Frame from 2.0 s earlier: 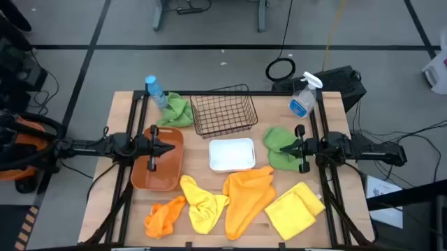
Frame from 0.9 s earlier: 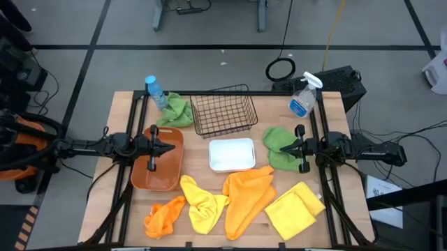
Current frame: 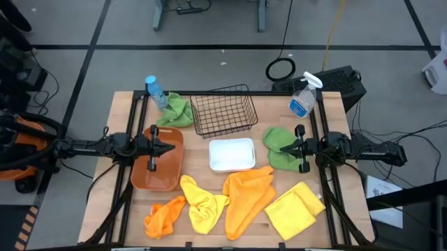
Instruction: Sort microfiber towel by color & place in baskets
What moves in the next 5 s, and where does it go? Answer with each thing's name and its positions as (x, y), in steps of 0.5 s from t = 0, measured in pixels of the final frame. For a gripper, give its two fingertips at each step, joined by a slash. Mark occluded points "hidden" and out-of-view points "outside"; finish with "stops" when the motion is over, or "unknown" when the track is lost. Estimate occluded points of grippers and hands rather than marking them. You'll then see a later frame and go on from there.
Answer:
robot's left gripper: (175, 148)/(175, 148) (175, 148)/(175, 148) (175, 148)/(175, 148) (175, 148)/(175, 148) (175, 148)/(175, 148) (175, 148)/(175, 148) (175, 148)/(175, 148) (175, 148)/(175, 148) (175, 148)/(175, 148) (170, 140)/(170, 140) (165, 123)/(165, 125)
robot's right gripper: (280, 150)/(280, 150) (280, 150)/(280, 150) (280, 150)/(280, 150) (280, 150)/(280, 150) (280, 150)/(280, 150) (281, 145)/(281, 145) (290, 129)/(290, 129) (296, 113)/(296, 113) (279, 126)/(279, 126) (274, 135)/(274, 132) (268, 146)/(269, 141)

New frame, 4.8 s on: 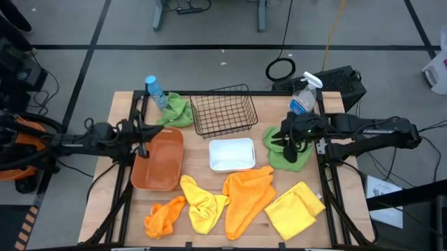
folded yellow towel: (294, 211) (294, 211) (294, 211) (294, 211) (294, 211) (294, 211) (294, 211) (295, 212) (292, 214) (270, 201) (256, 170)
robot's left gripper: (164, 127)/(164, 127) (173, 121)/(174, 127) (193, 132)/(193, 139) (205, 141)/(206, 147) (210, 154)/(210, 160) (211, 154)/(211, 161) (211, 154)/(211, 161) (211, 154)/(211, 160) (211, 154)/(211, 160) (220, 156)/(220, 162) (224, 159)/(223, 166)
robot's right gripper: (271, 143)/(271, 139) (267, 149)/(268, 144) (269, 158)/(270, 153) (271, 170)/(272, 163) (274, 183)/(275, 172) (289, 197)/(290, 187) (290, 198)/(291, 188) (291, 195)/(291, 187) (289, 202)/(289, 201) (274, 193)/(274, 192) (264, 161)/(264, 161)

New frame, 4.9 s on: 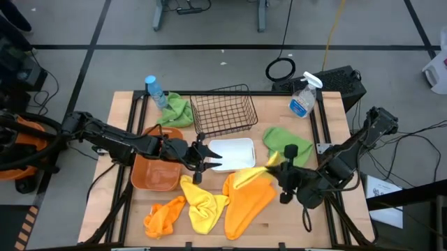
folded yellow towel: (258, 172) (247, 161) (236, 150) (232, 151) (232, 159) (232, 163) (230, 158) (224, 158) (218, 160) stops
robot's left gripper: (222, 158)/(222, 165) (231, 162)/(230, 169) (231, 159)/(231, 169) (225, 154)/(228, 175) (224, 152)/(228, 173) (231, 148)/(232, 168) (232, 156)/(232, 159) (224, 157)/(224, 158) (220, 161)/(219, 162) stops
robot's right gripper: (265, 167)/(265, 167) (254, 151)/(254, 151) (237, 144)/(237, 144) (237, 144)/(237, 144) (235, 155)/(235, 155) (233, 157)/(233, 157) (232, 154)/(232, 154) (240, 156)/(243, 145) (236, 173)/(237, 153) (221, 171)/(223, 150) (220, 161)/(221, 159)

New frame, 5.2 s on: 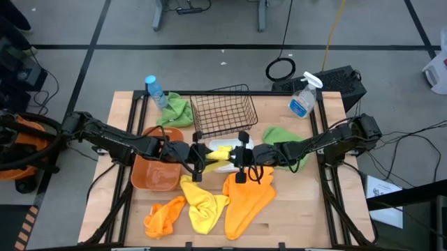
folded yellow towel: (217, 158) (223, 126) (225, 118) (227, 111) (228, 111) (229, 112) (235, 115) stops
robot's left gripper: (219, 152)/(219, 159) (201, 133)/(205, 146) (201, 123)/(206, 135) (203, 125)/(207, 137) (203, 125)/(207, 137) (202, 125)/(207, 137) (202, 126)/(206, 138) (205, 132)/(207, 144) (206, 164)/(204, 176) (204, 192)/(200, 207) (206, 194)/(203, 211)
robot's right gripper: (221, 157)/(221, 156) (229, 122)/(229, 121) (232, 104)/(233, 103) (233, 107)/(233, 106) (233, 107)/(234, 106) (232, 108)/(235, 104) (236, 108)/(241, 101) (237, 105)/(242, 95) (244, 154)/(245, 142) (244, 174)/(243, 162) (242, 176)/(241, 163)

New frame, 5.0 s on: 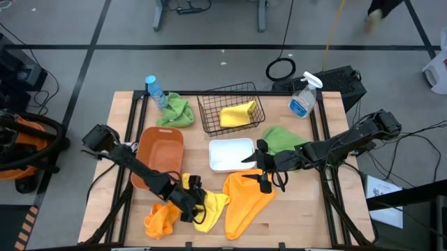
crumpled yellow towel: (205, 205) (209, 208) (210, 204) (212, 193) (218, 182) (222, 161) (224, 134) (225, 123) (225, 116) (226, 109) (228, 108)
robot's left gripper: (206, 194)/(203, 211) (207, 205)/(207, 206) (208, 200)/(208, 200) (211, 189)/(211, 189) (218, 180)/(218, 181) (219, 151)/(219, 152) (218, 124)/(219, 125) (218, 109)/(218, 109) (219, 108)/(219, 109) (223, 105)/(223, 106) (222, 99)/(224, 111)
robot's right gripper: (242, 176)/(241, 163) (244, 181)/(242, 168) (245, 186)/(244, 172) (237, 193)/(236, 180) (235, 194)/(233, 181) (234, 190)/(233, 177) (233, 184)/(233, 171) (235, 147)/(241, 136) (228, 121)/(231, 113) (230, 109)/(230, 109) (231, 105)/(231, 104)

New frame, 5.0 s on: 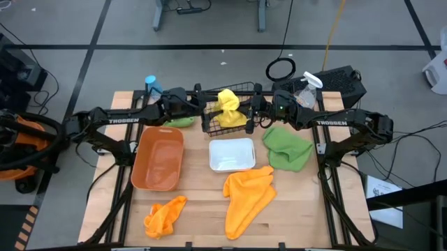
robot's left gripper: (222, 99)/(224, 111) (223, 100)/(223, 100) (213, 93)/(213, 94) (211, 94)/(213, 97) (206, 86)/(211, 97) (214, 97)/(215, 98) (210, 104)/(213, 113) (207, 100)/(212, 114) (192, 102)/(200, 115) (188, 104)/(196, 118) (181, 105)/(188, 117)
robot's right gripper: (231, 105)/(231, 104) (232, 107)/(233, 103) (240, 112)/(243, 105) (239, 112)/(243, 104) (241, 117)/(244, 109) (242, 130)/(244, 123) (240, 129)/(242, 121) (222, 112)/(222, 111) (217, 112)/(217, 112) (219, 110)/(219, 110) (232, 127)/(232, 127)

